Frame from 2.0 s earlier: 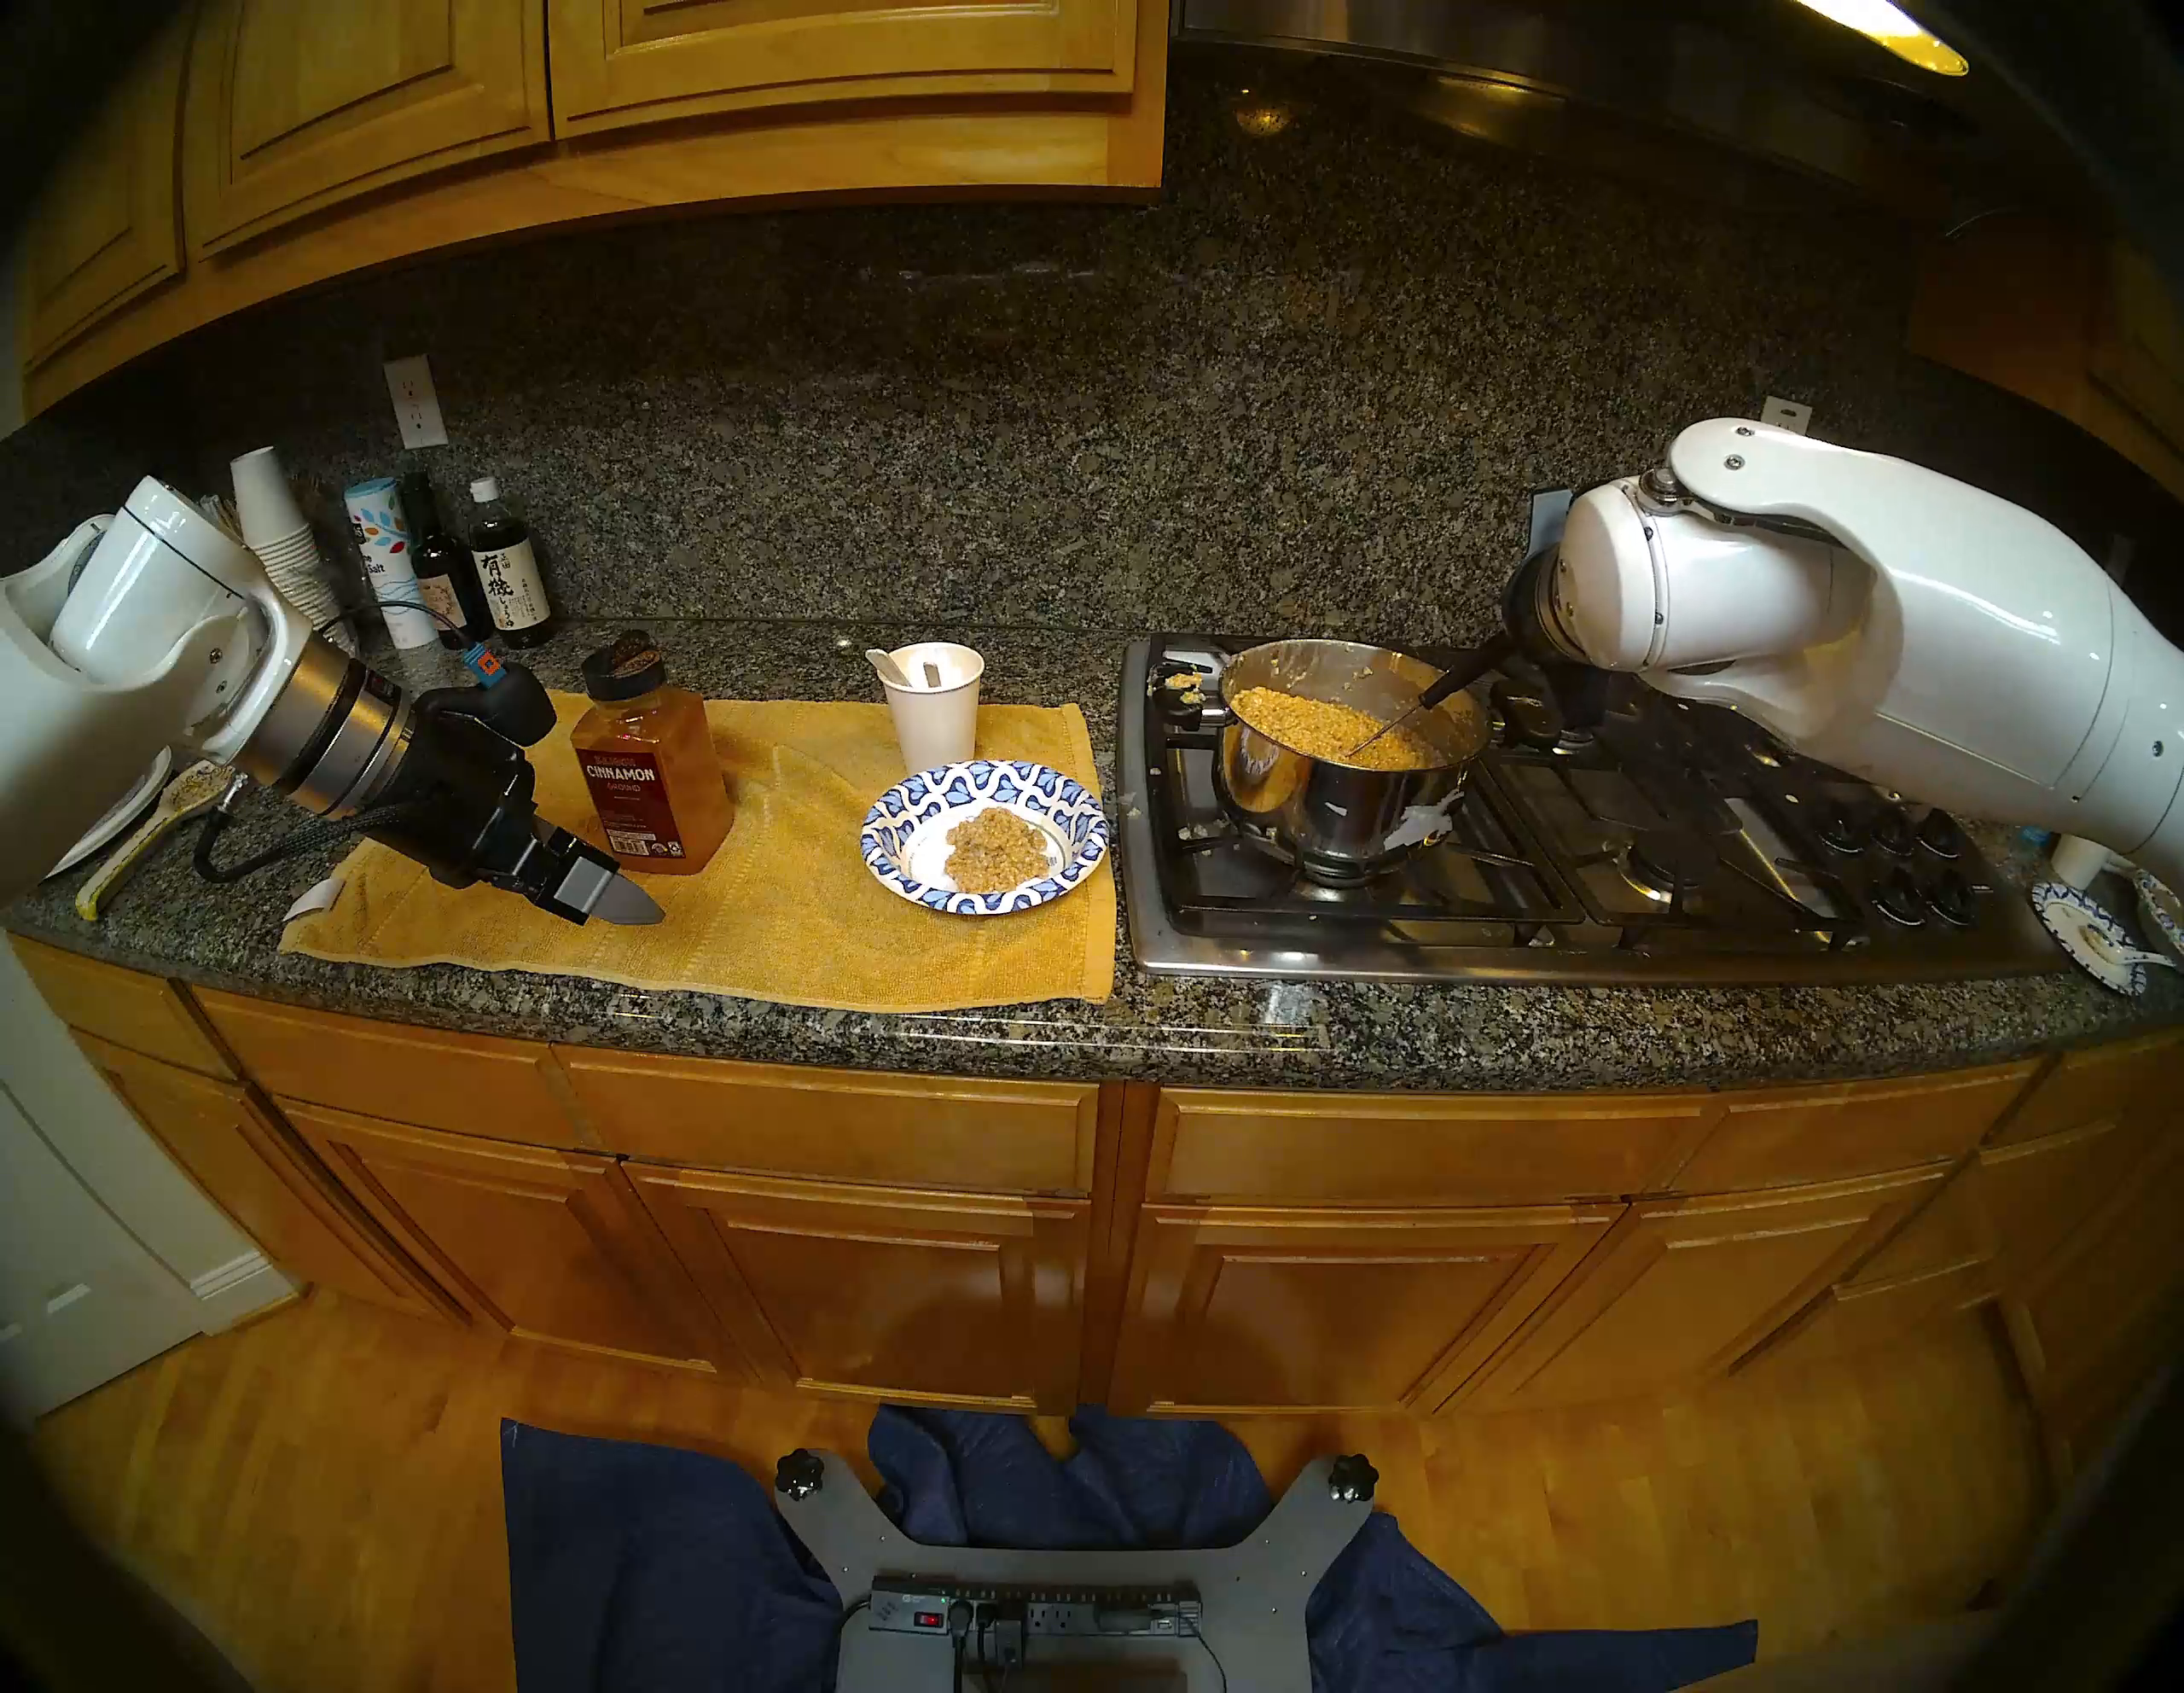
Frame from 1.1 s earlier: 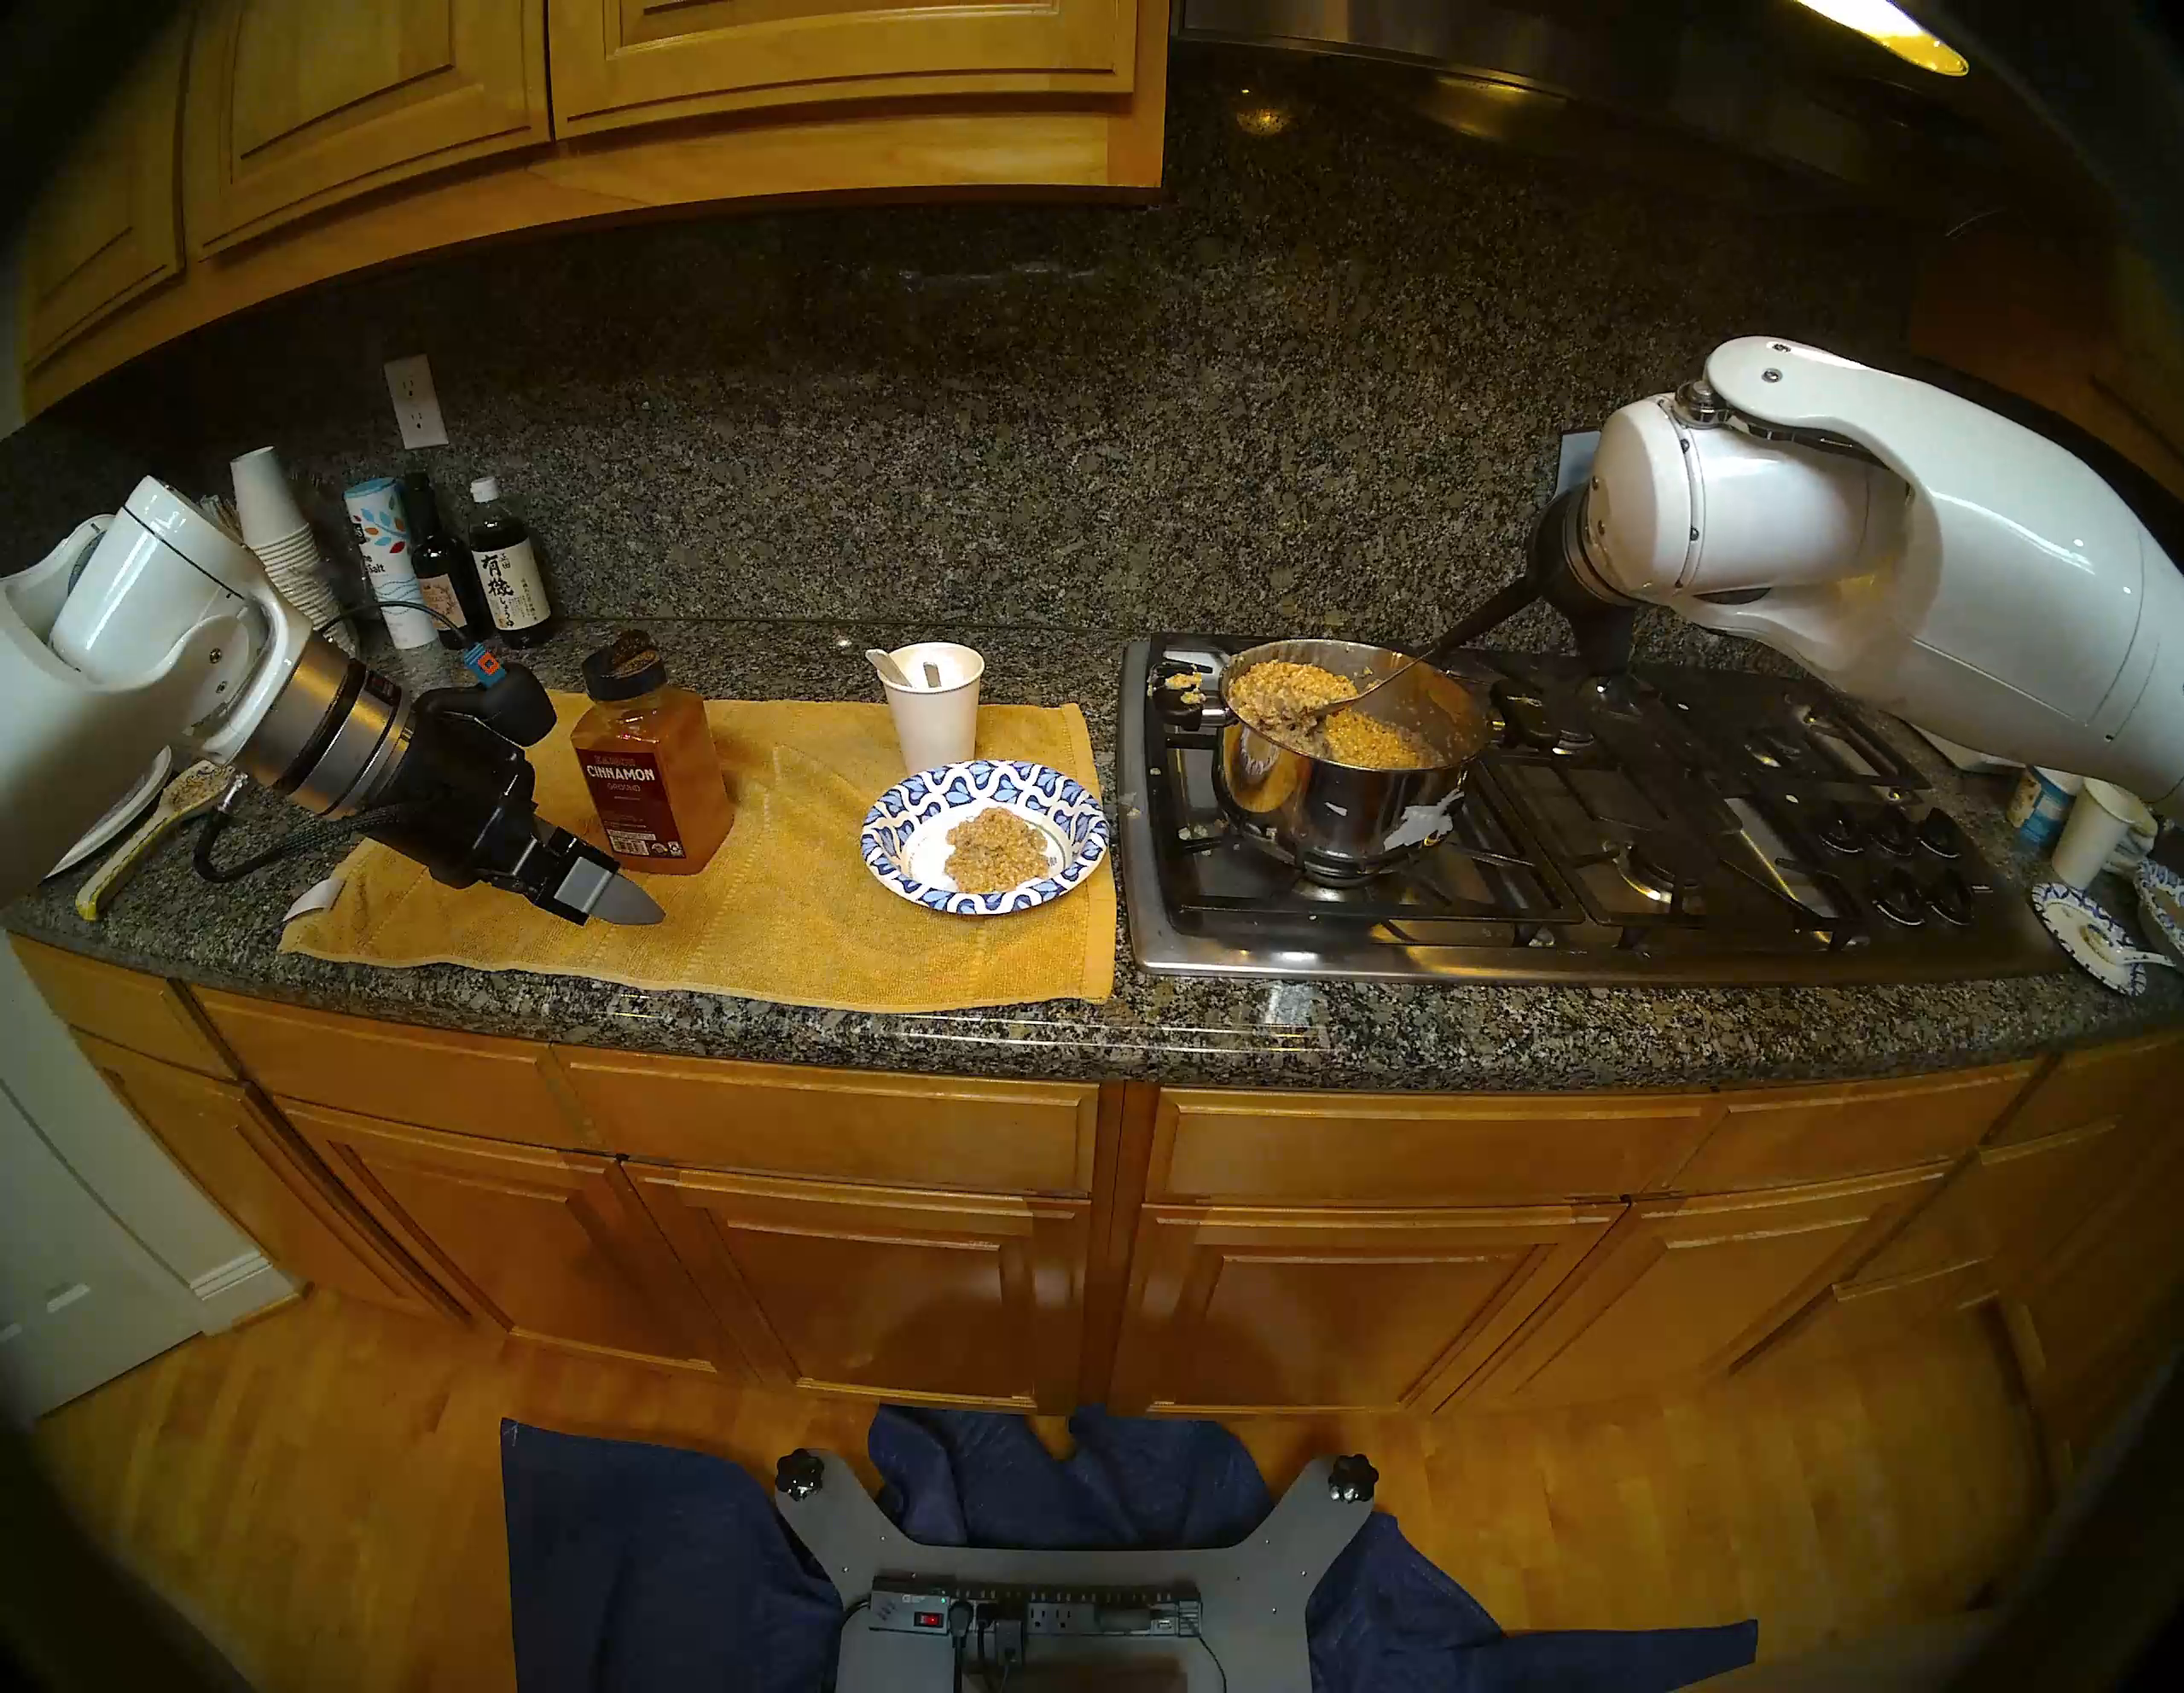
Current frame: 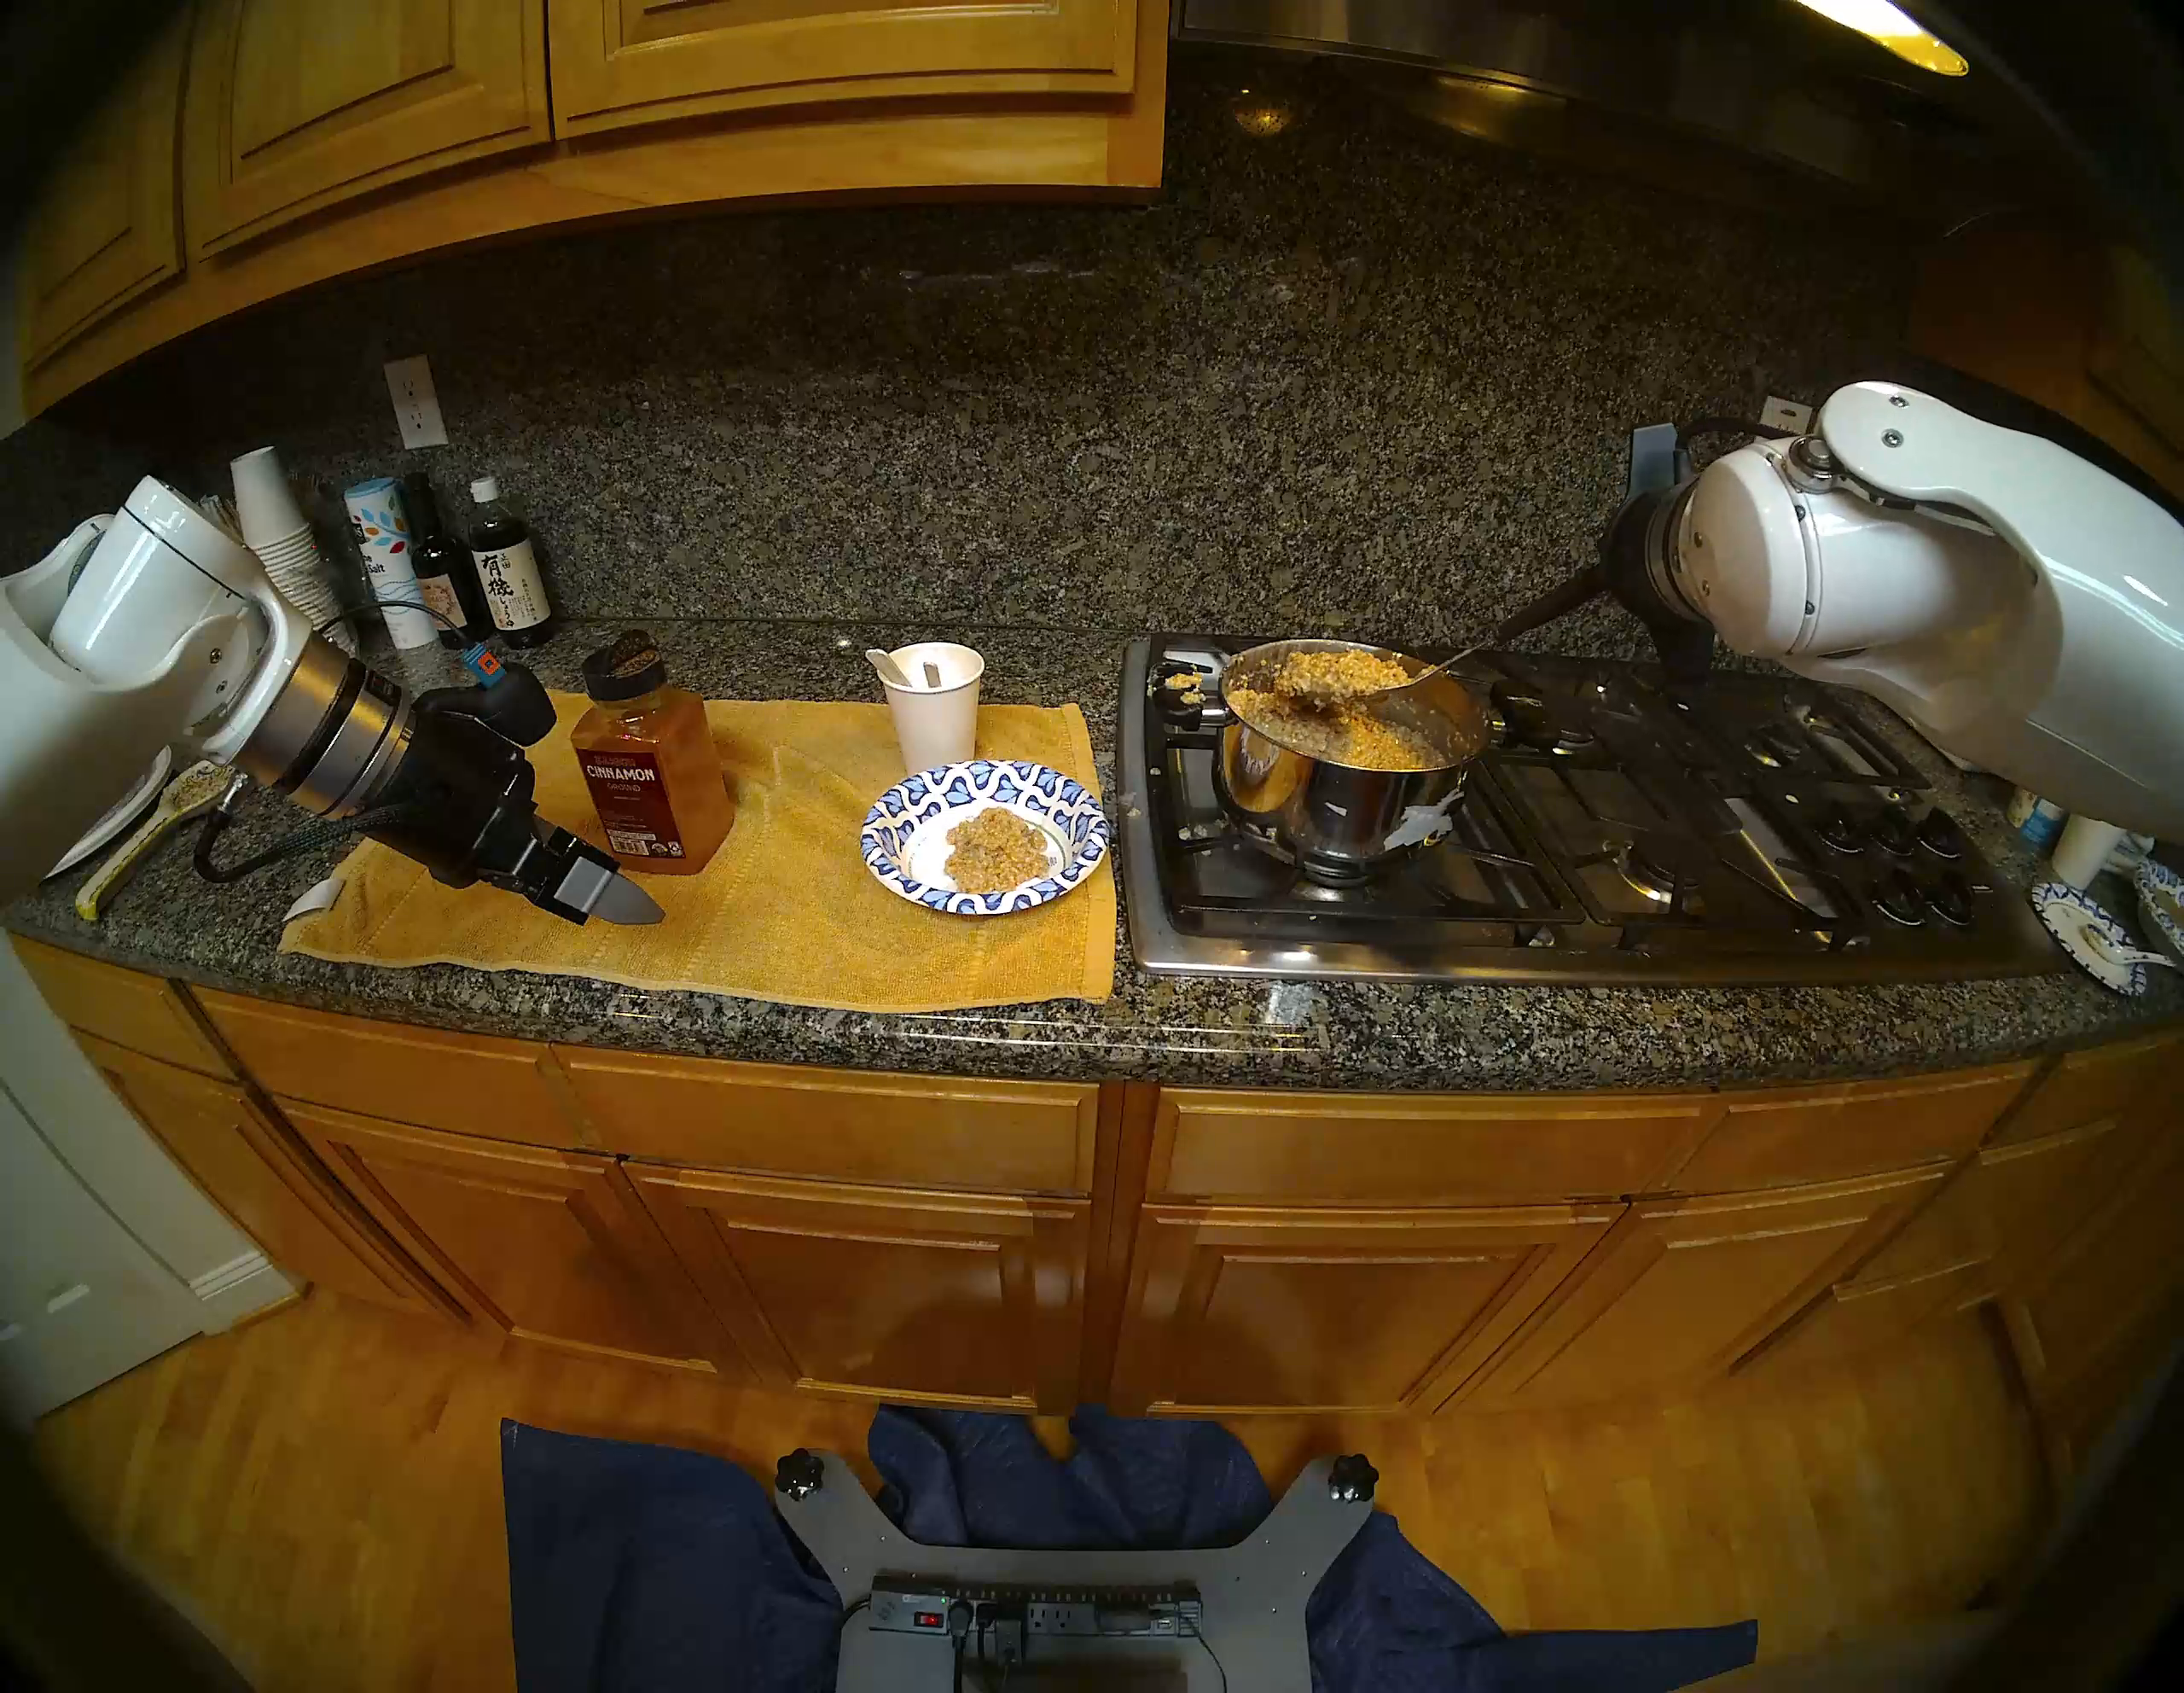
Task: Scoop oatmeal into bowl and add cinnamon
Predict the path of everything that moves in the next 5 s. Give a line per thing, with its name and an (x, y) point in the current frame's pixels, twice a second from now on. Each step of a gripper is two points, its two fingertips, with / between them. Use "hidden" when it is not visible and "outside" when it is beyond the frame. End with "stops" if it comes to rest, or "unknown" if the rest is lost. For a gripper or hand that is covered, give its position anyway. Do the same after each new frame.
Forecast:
metal serving spoon with black handle: (1457, 655) (1464, 669) (1471, 683) (1459, 654) (1448, 626) (1385, 593) (1267, 558) (1167, 574) (1133, 645) (1194, 727) (1157, 708)
right gripper: (1604, 584)/(1594, 567) (1616, 594)/(1606, 577) (1628, 604)/(1617, 587) (1618, 572)/(1608, 554) (1608, 539)/(1598, 522) (1545, 498)/(1535, 481) (1415, 443)/(1403, 427) (1298, 447)/(1284, 433) (1242, 522)/(1228, 509) (1263, 621)/(1249, 608) (1228, 594)/(1213, 582)

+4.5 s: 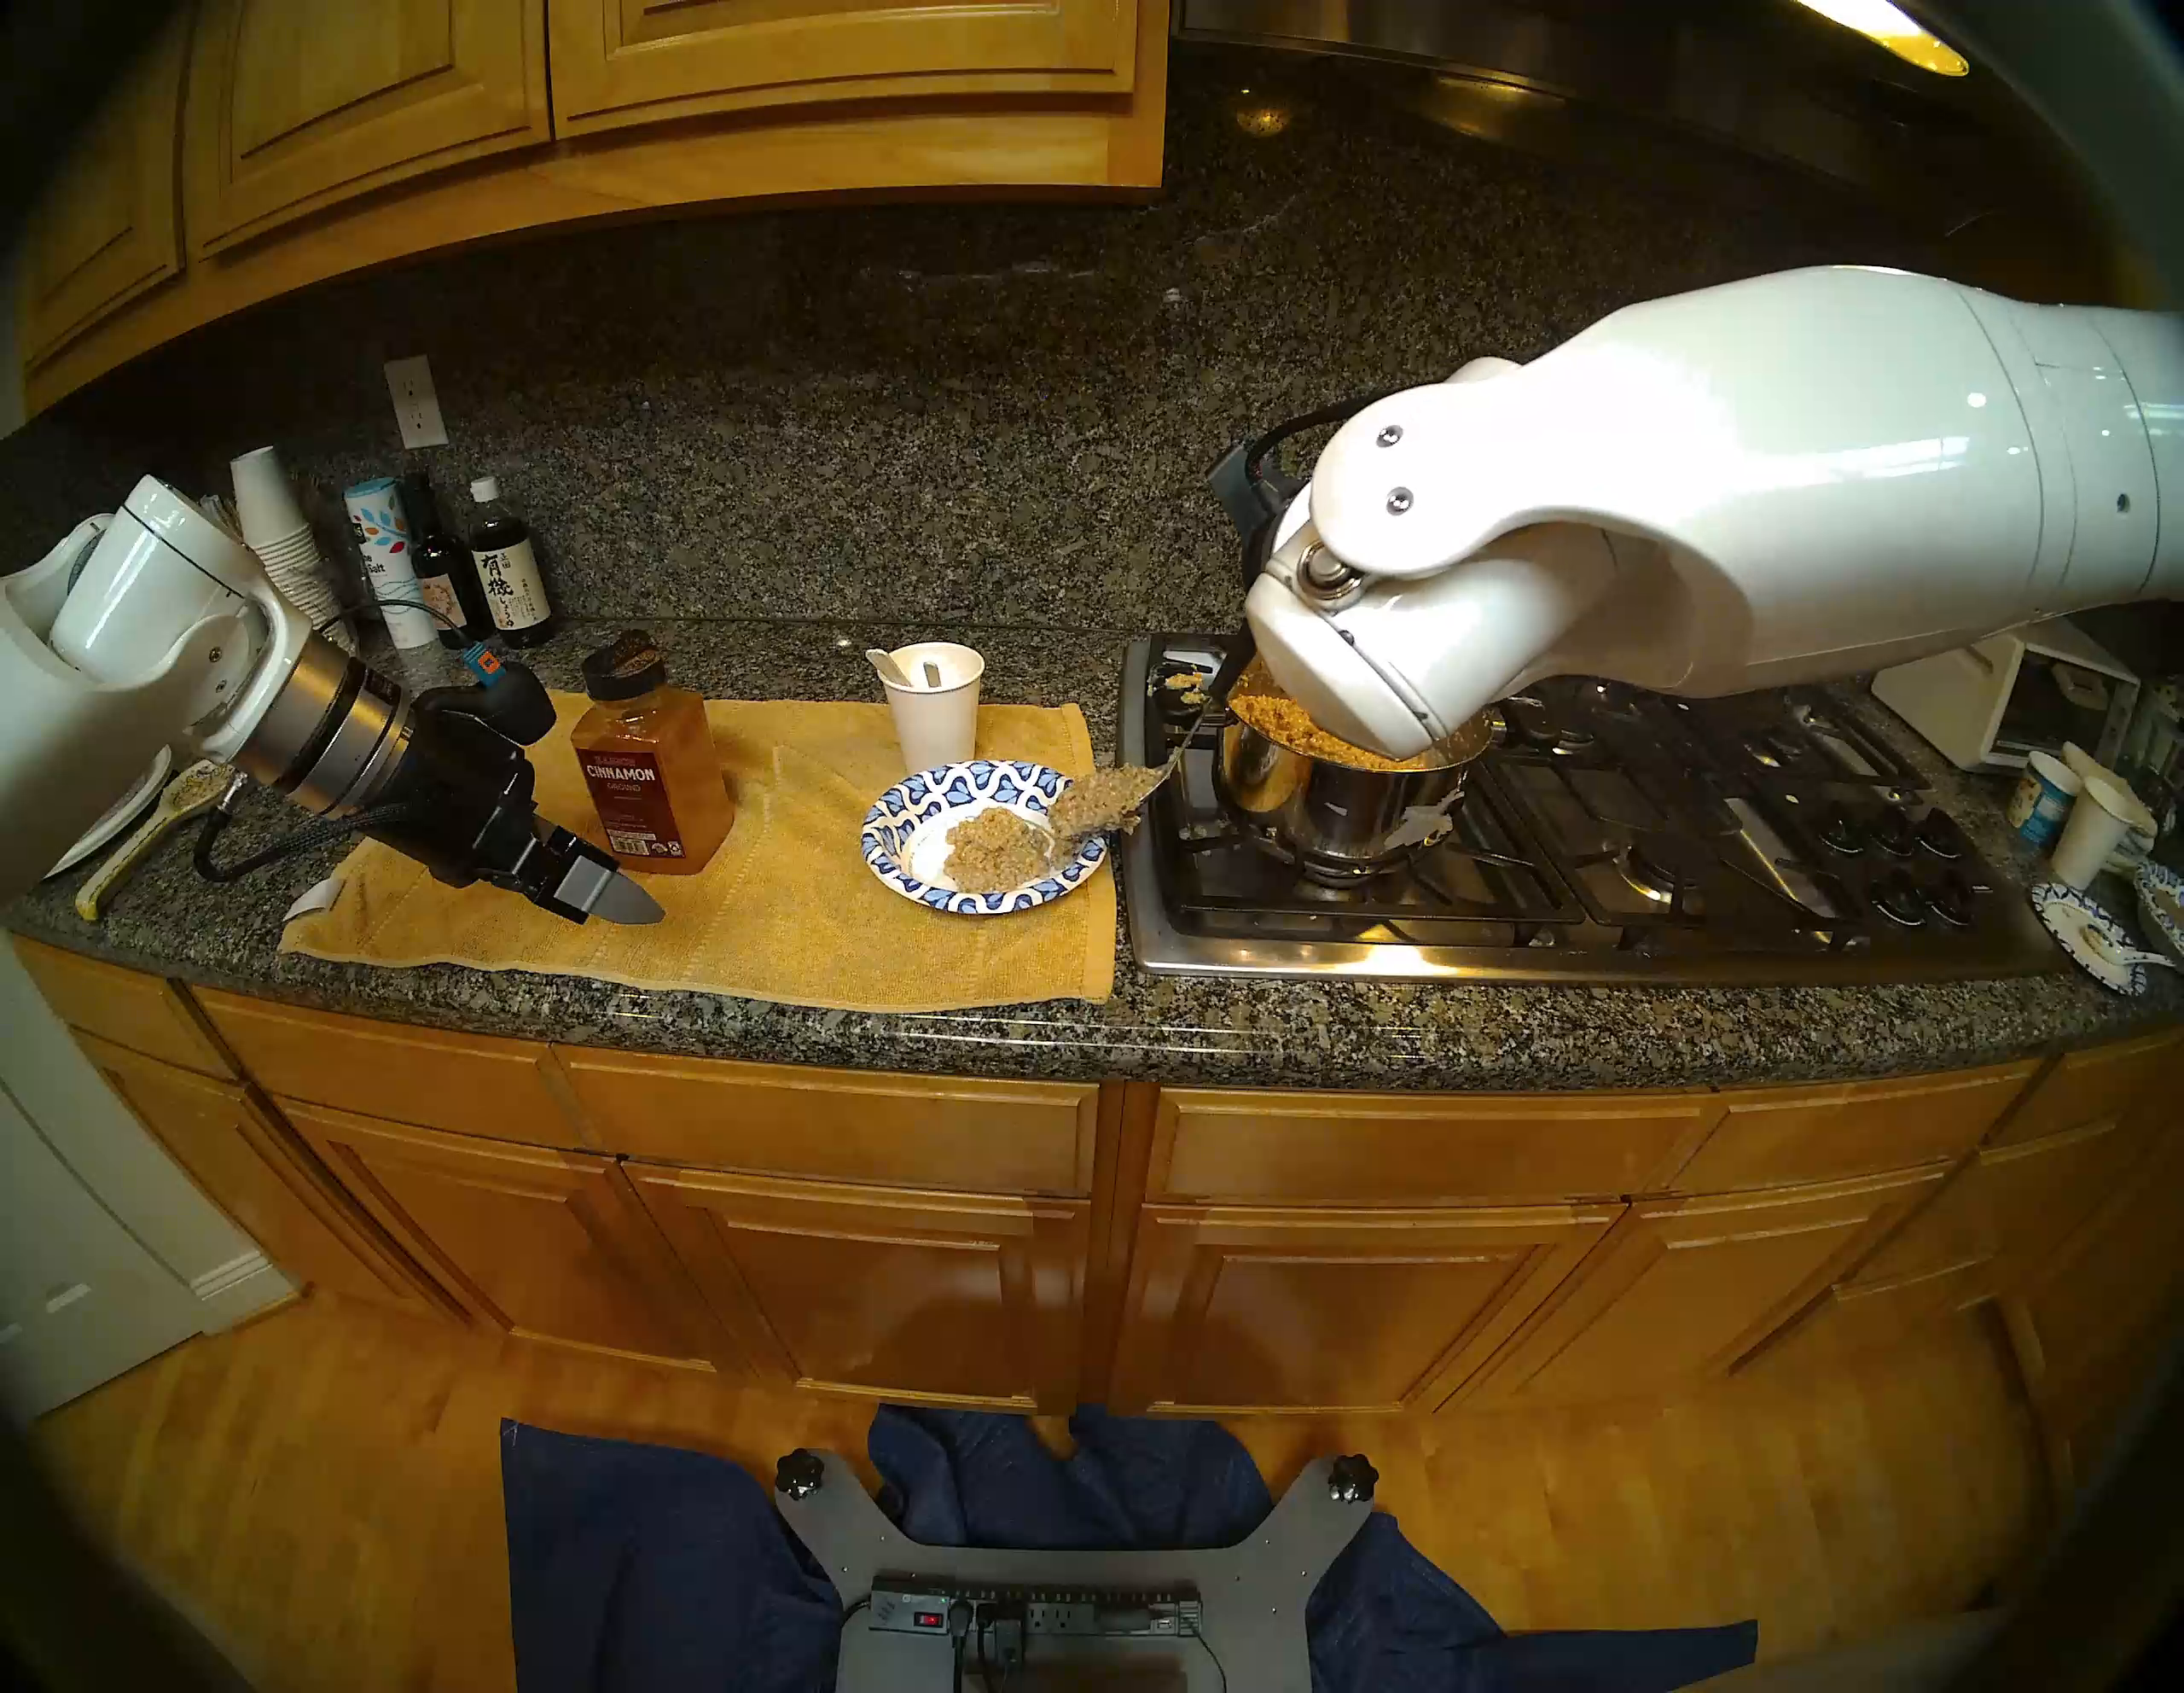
metal serving spoon with black handle: (1194, 727) (1157, 708) (1119, 690) (1112, 684) (1106, 679) (1083, 678) (1044, 687) (1021, 671) (1012, 630) (1000, 609) (994, 617)
right gripper: (1263, 621)/(1249, 608) (1228, 594)/(1213, 582) (1194, 567)/(1177, 556) (1169, 560)/(1152, 551) (1143, 553)/(1126, 546) (1101, 556)/(1084, 550) (1049, 577)/(1032, 572) (1023, 568)/(1006, 564) (1015, 530)/(998, 526) (1002, 512)/(984, 509) (993, 524)/(976, 522)

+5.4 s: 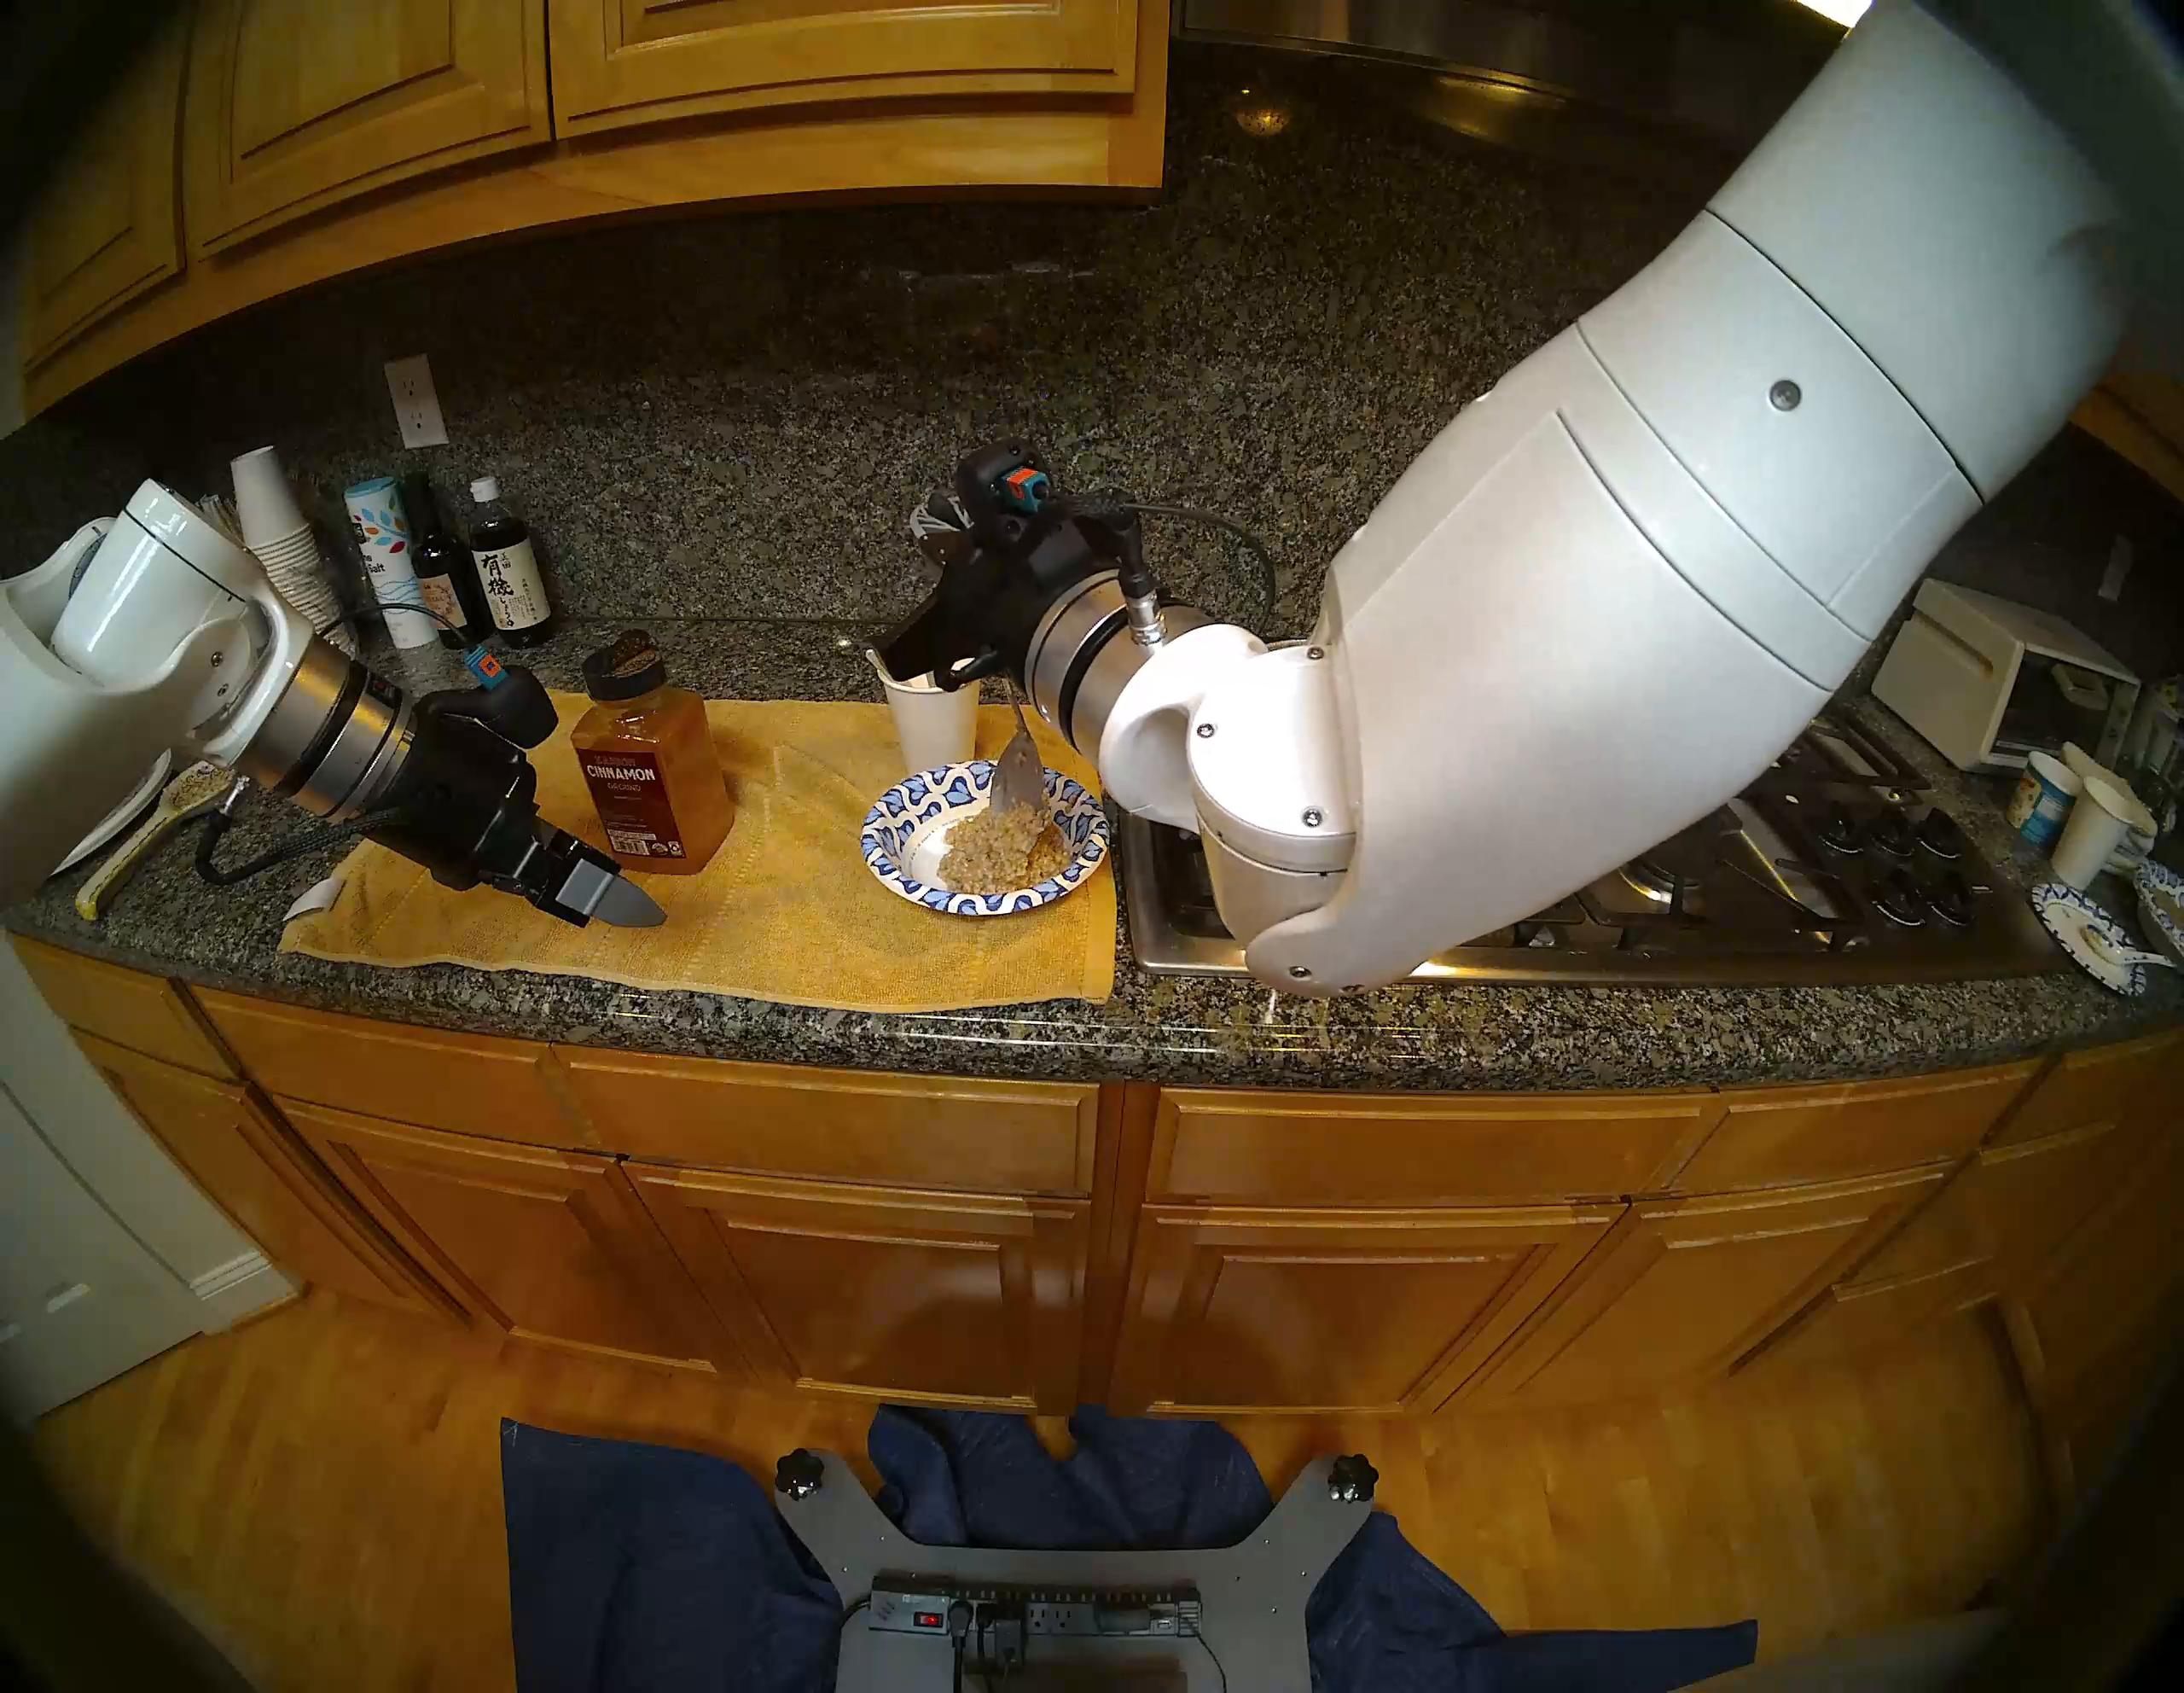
metal serving spoon with black handle: (1014, 696) (1027, 580) (1010, 691) (1020, 618) (1016, 635) (1014, 672) (1049, 570) (1134, 448) (1360, 412) (1494, 507) (1494, 627)
right gripper: (1007, 614)/(990, 614) (1027, 491)/(1010, 488) (1004, 617)/(987, 616) (1024, 532)/(1007, 530) (1022, 546)/(1005, 543) (1020, 581)/(1003, 578) (1065, 468)/(1048, 463) (1162, 331)/(1145, 324) (1408, 279)/(1391, 272) (1555, 376)/(1538, 369) (1554, 504)/(1537, 497)

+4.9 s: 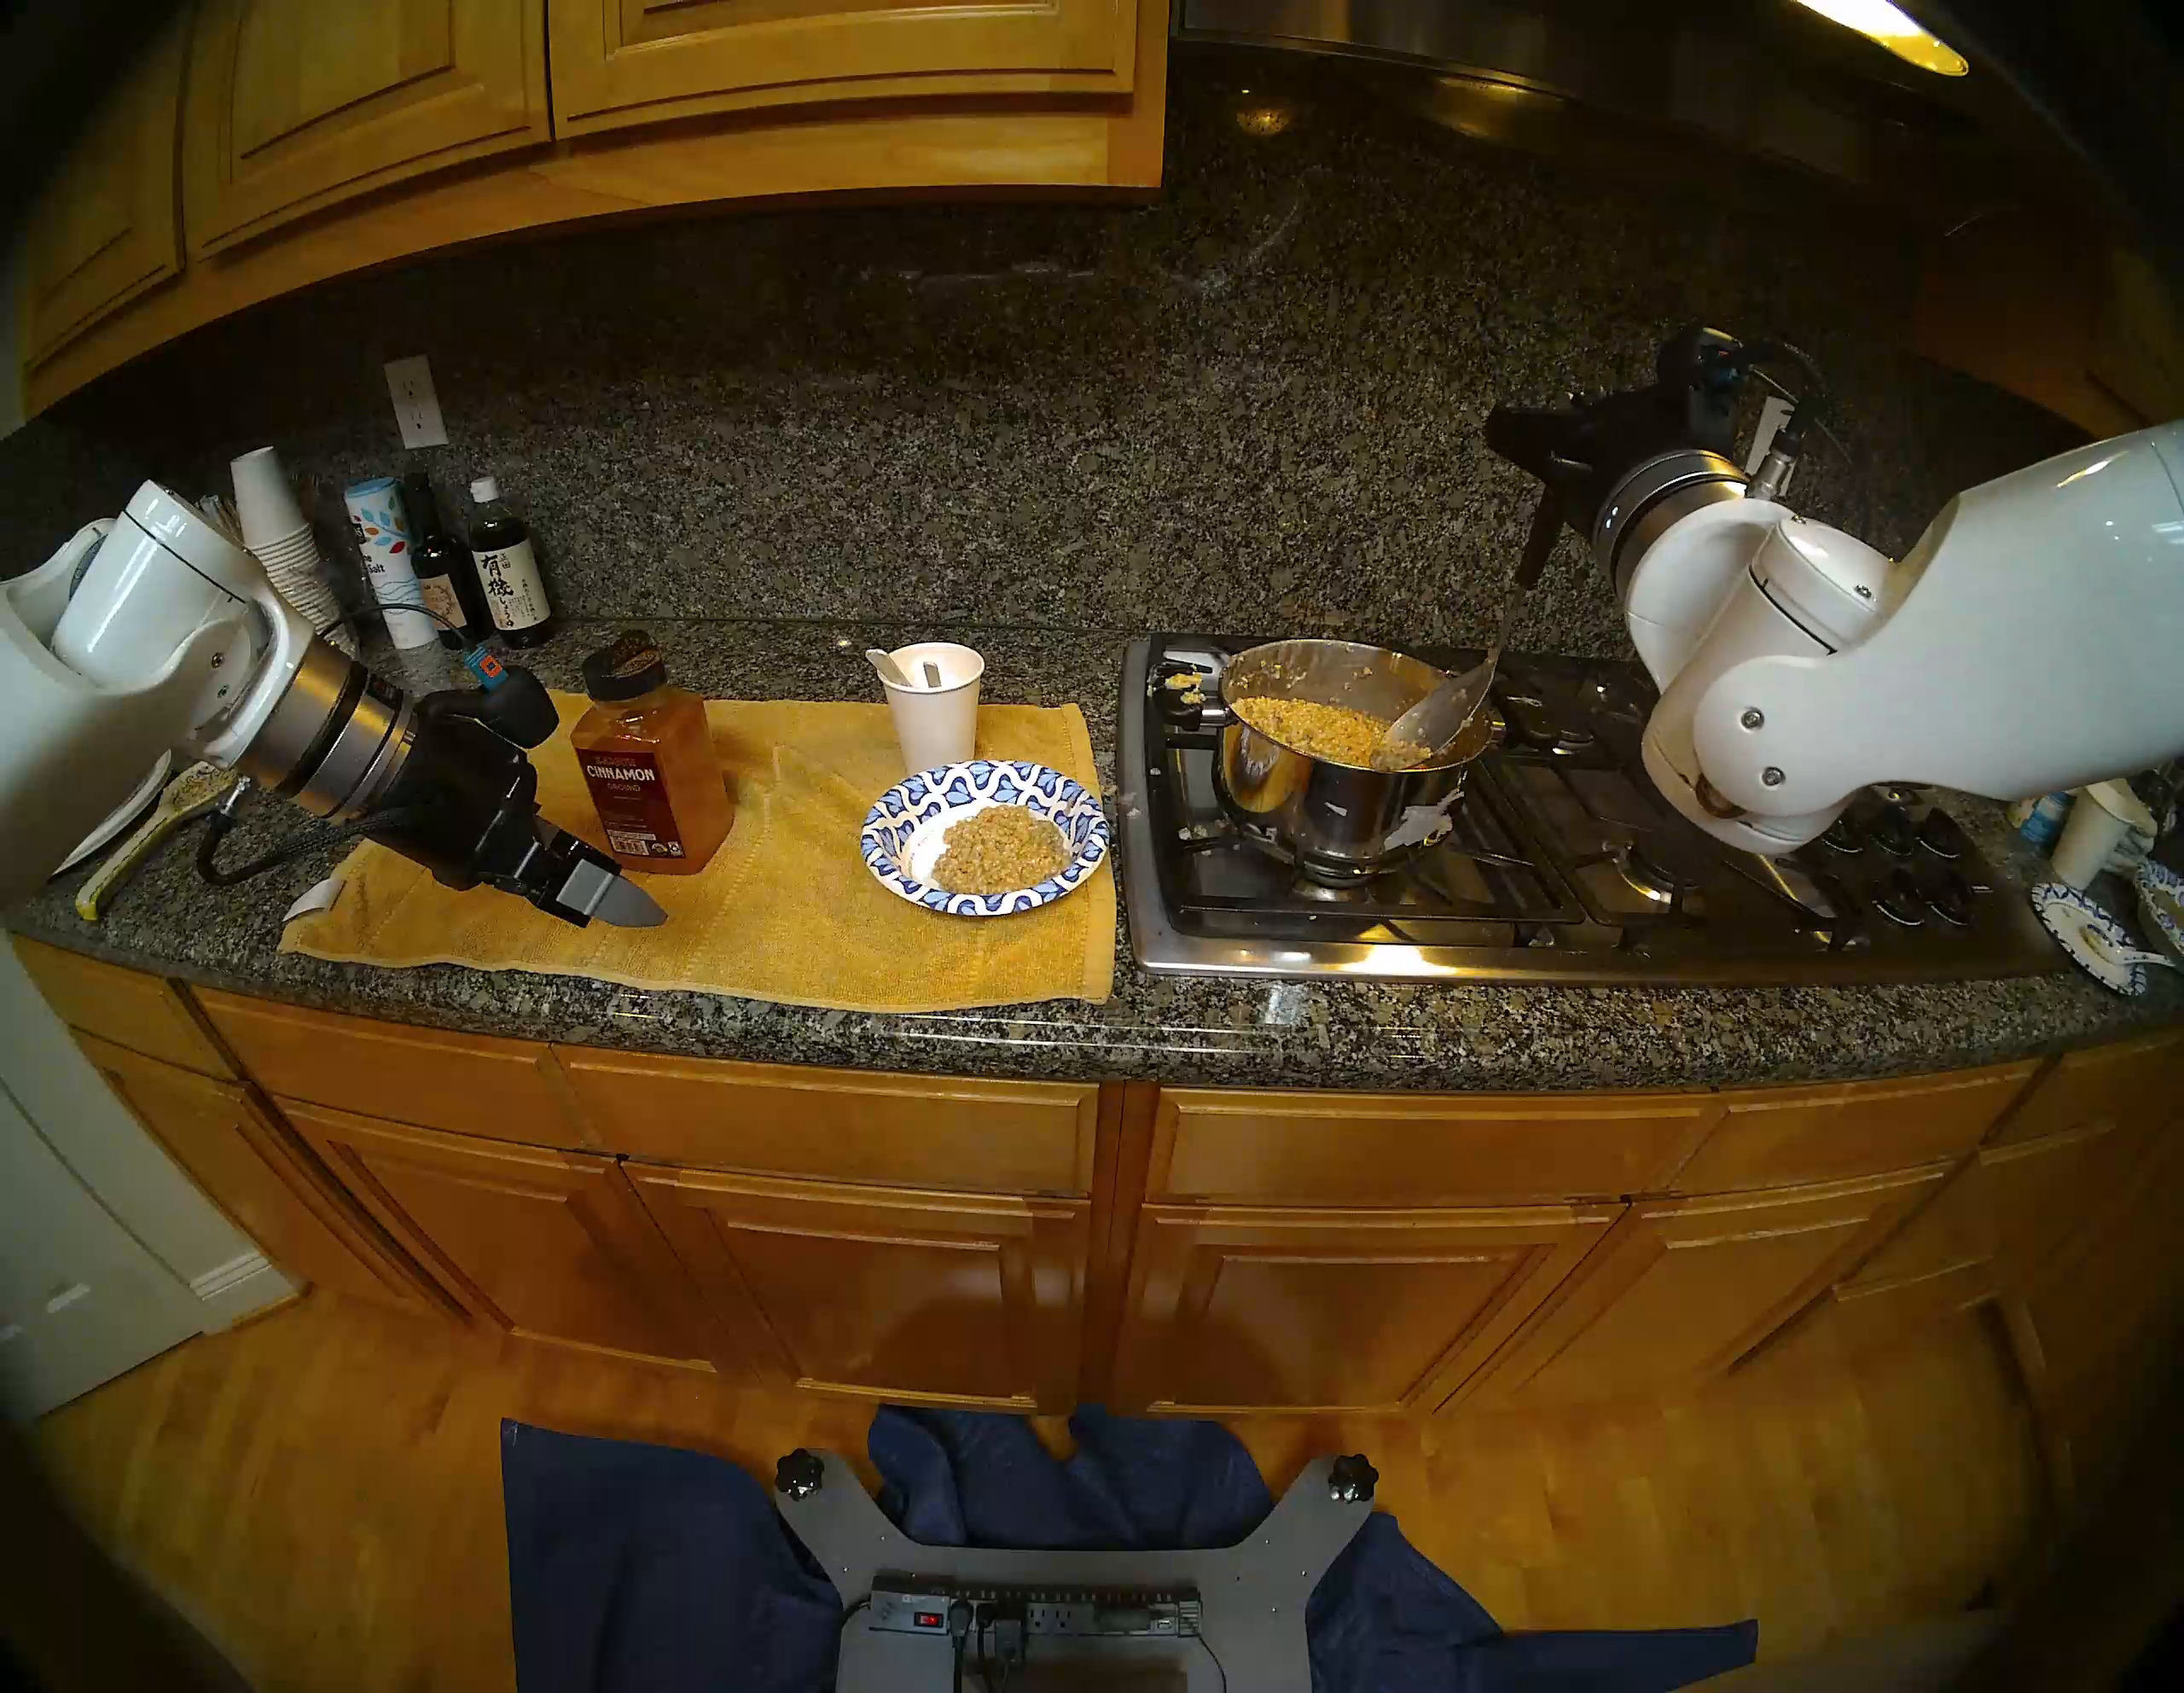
metal serving spoon with black handle: (1505, 625) (1448, 636) (1390, 646) (1430, 672) (1460, 713) (1478, 706) stops
right gripper: (1566, 502)/(1549, 495) (1503, 513)/(1486, 506) (1439, 524)/(1422, 517) (1501, 567)/(1484, 556) (1594, 662)/(1580, 649) (1631, 649)/(1611, 614) (1740, 584)/(1703, 529) (1789, 576)/(1742, 524) (1825, 573)/(1774, 519) (1850, 570)/(1798, 512) (1856, 567)/(1805, 509)

